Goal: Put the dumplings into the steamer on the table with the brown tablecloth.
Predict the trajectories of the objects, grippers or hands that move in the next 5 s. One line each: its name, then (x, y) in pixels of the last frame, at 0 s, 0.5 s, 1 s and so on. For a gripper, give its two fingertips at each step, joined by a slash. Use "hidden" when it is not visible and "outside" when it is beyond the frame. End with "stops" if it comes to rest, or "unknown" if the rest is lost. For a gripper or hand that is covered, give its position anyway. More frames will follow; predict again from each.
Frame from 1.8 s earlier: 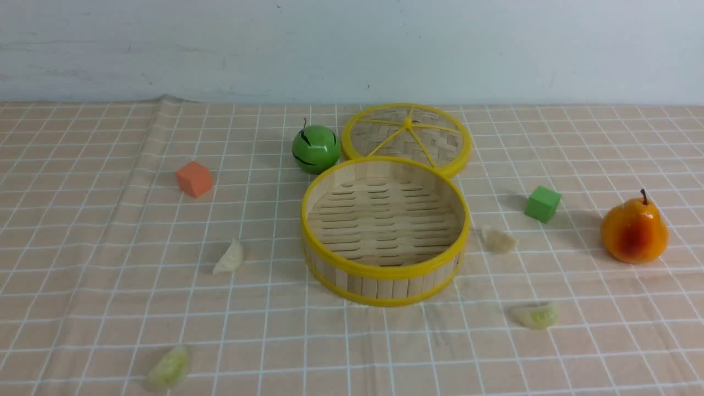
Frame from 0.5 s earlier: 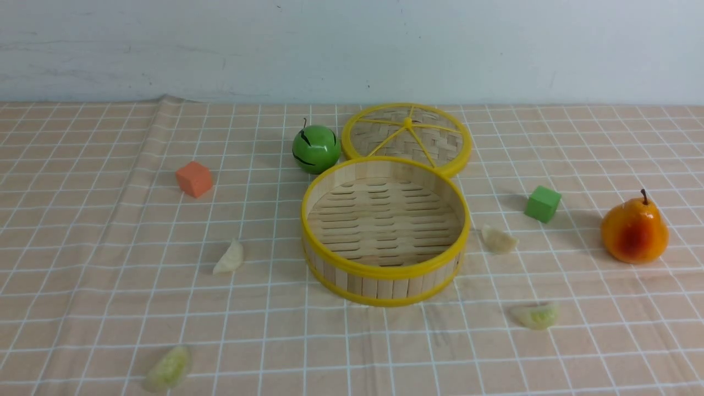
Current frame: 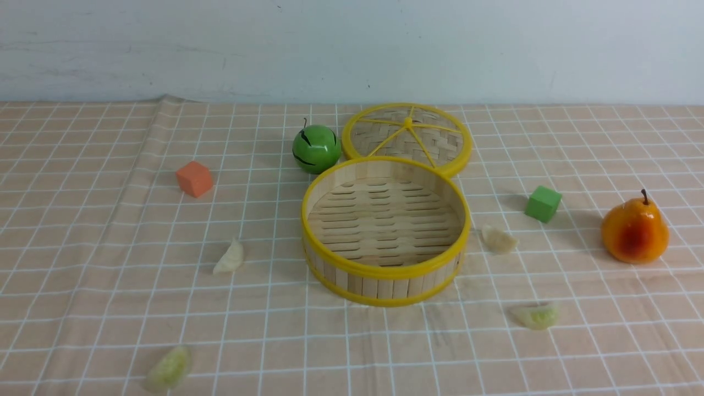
white dumpling: (229, 259) (229, 259) (229, 259) (229, 259) (229, 259) (229, 259) hidden hidden hidden (359, 201) (359, 201)
robot's left gripper: outside outside outside (45, 169)/(45, 169) (208, 241)/(209, 240) (227, 249)/(259, 254) (259, 225)/(272, 225) (359, 195)/(375, 196) (320, 121)/(365, 129) (191, 299)/(232, 312) (166, 352)/(201, 363)
robot's right gripper: outside outside outside outside (638, 358)/(639, 358) (625, 356)/(628, 355) (617, 349)/(620, 349) (615, 347)/(619, 346) (608, 350)/(614, 349) (602, 351)/(608, 351) (594, 354)/(601, 354)

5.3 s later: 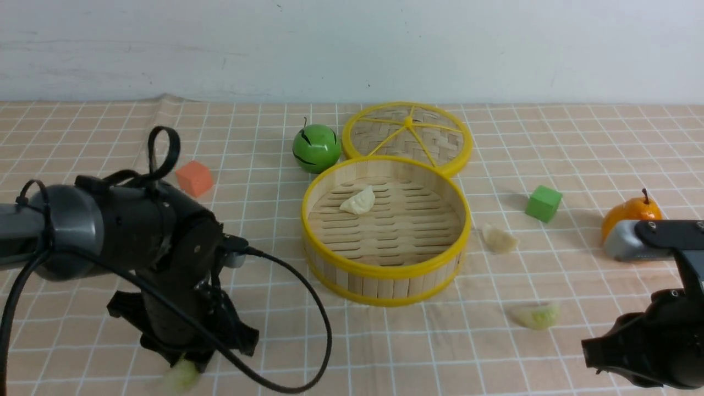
pale green dumpling: (181, 374) (375, 210) (371, 232) (367, 254) stops
white dumpling: (498, 239) (498, 239) (498, 239) (498, 239) hidden hidden hidden (403, 195) stops
pale green dumpling: (537, 317) (537, 317) (537, 317) (537, 317) (537, 317) (537, 317) (537, 317) (537, 317) (537, 317) (519, 289) (489, 244)
robot's left gripper: (183, 356)/(204, 363) (377, 192)/(396, 196) (356, 223)/(391, 235) (245, 148)/(245, 148) outside (18, 393)/(18, 393) (10, 384)/(10, 384) stops
robot's right gripper: (592, 355)/(600, 354) (589, 348)/(599, 347) (596, 347)/(605, 345) (571, 322)/(597, 315) (506, 234)/(537, 224) (494, 240)/(510, 234) (400, 167)/(415, 159) (381, 179)/(415, 162) (535, 254)/(567, 240) (524, 308)/(542, 286) (521, 312)/(531, 303)

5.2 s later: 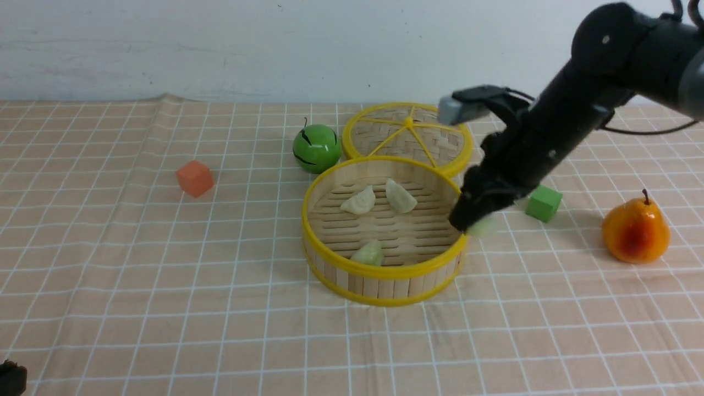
pale green dumpling: (477, 225) (439, 232) (400, 239) stops
robot's left gripper: (13, 378)/(13, 378) (12, 378)/(13, 378) (12, 378)/(13, 378) (12, 378)/(14, 379) (11, 377)/(16, 380) (10, 377)/(17, 380) (11, 377)/(18, 382) (10, 377)/(19, 382) (9, 377)/(20, 383) (8, 376)/(21, 383) outside
robot's right gripper: (457, 227)/(468, 221) (398, 241)/(415, 229) (518, 33)/(553, 22) outside outside outside outside stops

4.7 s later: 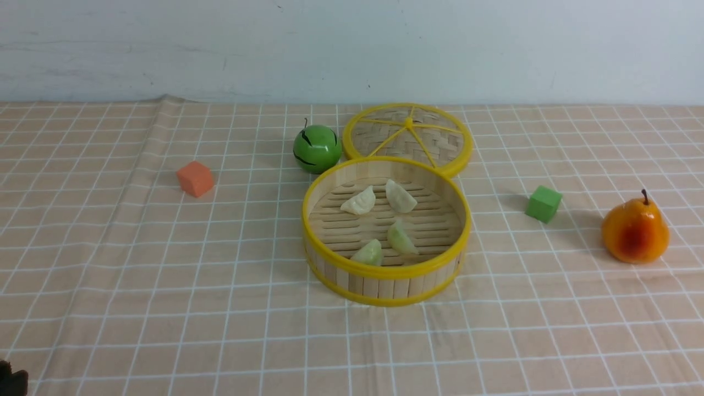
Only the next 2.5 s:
robot's left gripper: (4, 376)/(17, 384) outside/(7, 391) outside stops

